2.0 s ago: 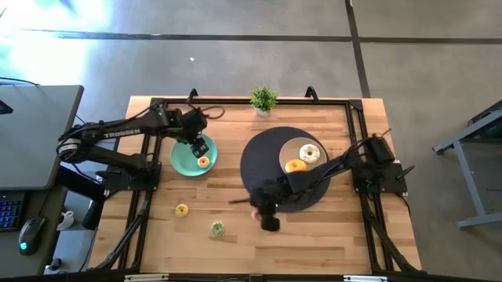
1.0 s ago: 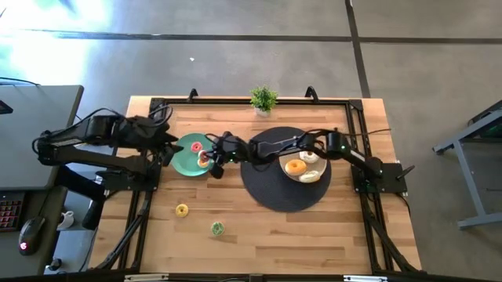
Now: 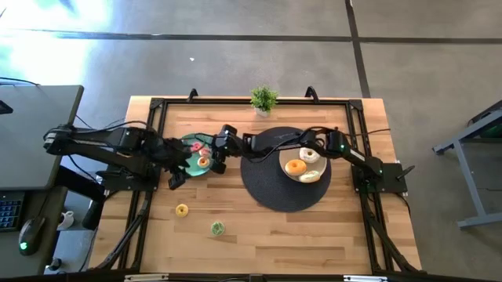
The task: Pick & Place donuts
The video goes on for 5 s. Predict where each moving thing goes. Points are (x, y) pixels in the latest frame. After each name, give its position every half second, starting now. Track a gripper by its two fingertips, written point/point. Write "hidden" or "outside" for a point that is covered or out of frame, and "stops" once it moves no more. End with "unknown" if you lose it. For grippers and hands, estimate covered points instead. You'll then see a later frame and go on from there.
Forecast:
small yellow donut: (182, 210) (182, 210) (182, 210) (183, 201) (184, 191) (184, 177) (181, 163) hidden hidden hidden hidden
robot's left gripper: (190, 166)/(192, 176) (184, 189)/(186, 199) (178, 199)/(181, 209) (179, 203)/(182, 211) (185, 205)/(185, 206) (179, 166)/(179, 166) (182, 161)/(182, 161) (181, 156)/(183, 158) (188, 156)/(191, 159) (193, 148)/(196, 152) (193, 149)/(196, 153)
robot's right gripper: (208, 151)/(210, 145) (223, 194)/(222, 188) (225, 213)/(223, 206) (224, 209)/(222, 202) (224, 208)/(222, 201) (222, 212)/(220, 205) (222, 215)/(220, 209) (222, 215)/(221, 209) (218, 216)/(216, 209) (217, 224)/(215, 217) (216, 224)/(215, 217)

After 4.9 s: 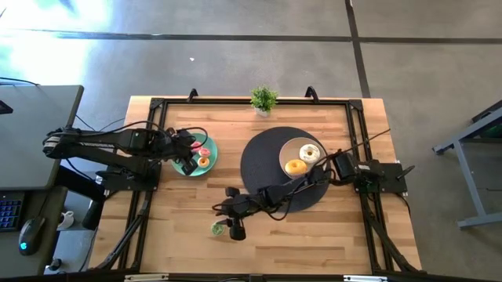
small green donut: (217, 228) (217, 228) (213, 217) (208, 164) (209, 151) stops
robot's left gripper: (193, 149)/(196, 152) (193, 150)/(196, 154) (192, 150)/(195, 153) (191, 143)/(194, 147) (192, 143)/(195, 147) (191, 144)/(194, 148) (171, 136)/(173, 140) (189, 154)/(189, 159) (195, 158)/(195, 163) (194, 160)/(193, 166) (194, 163)/(193, 168)
robot's right gripper: (216, 224)/(216, 217) (219, 227)/(218, 220) (215, 220)/(215, 219) (209, 157)/(209, 157) (211, 149)/(212, 147) (209, 153)/(210, 149) (267, 138)/(268, 131) (304, 155)/(304, 148) (316, 158)/(315, 152) (316, 161)/(316, 155) (323, 155)/(323, 148)

